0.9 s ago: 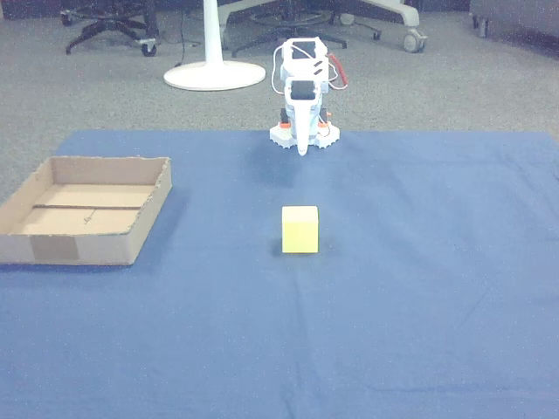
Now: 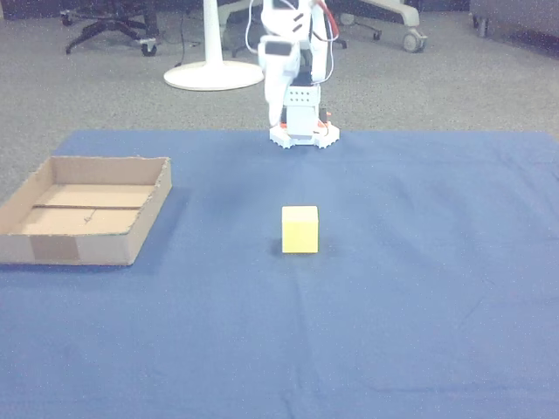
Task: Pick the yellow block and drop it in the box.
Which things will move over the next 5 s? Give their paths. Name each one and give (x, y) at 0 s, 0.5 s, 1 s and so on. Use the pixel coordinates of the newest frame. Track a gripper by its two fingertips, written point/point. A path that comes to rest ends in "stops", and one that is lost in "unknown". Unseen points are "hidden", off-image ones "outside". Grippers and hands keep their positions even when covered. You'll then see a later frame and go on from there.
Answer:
yellow block: (300, 230) (300, 230) (300, 230) (301, 227) (210, 57) (93, 148) (89, 196) (93, 203) stops
white robot gripper: (273, 125)/(275, 122) (288, 174)/(286, 173) (302, 223)/(297, 224) (304, 223)/(298, 225) (208, 49)/(219, 59) (88, 140)/(106, 152) (95, 147)/(118, 167) (267, 143)/(271, 146) (304, 150)/(304, 149) (302, 155)/(302, 153) (302, 155)/(302, 153)

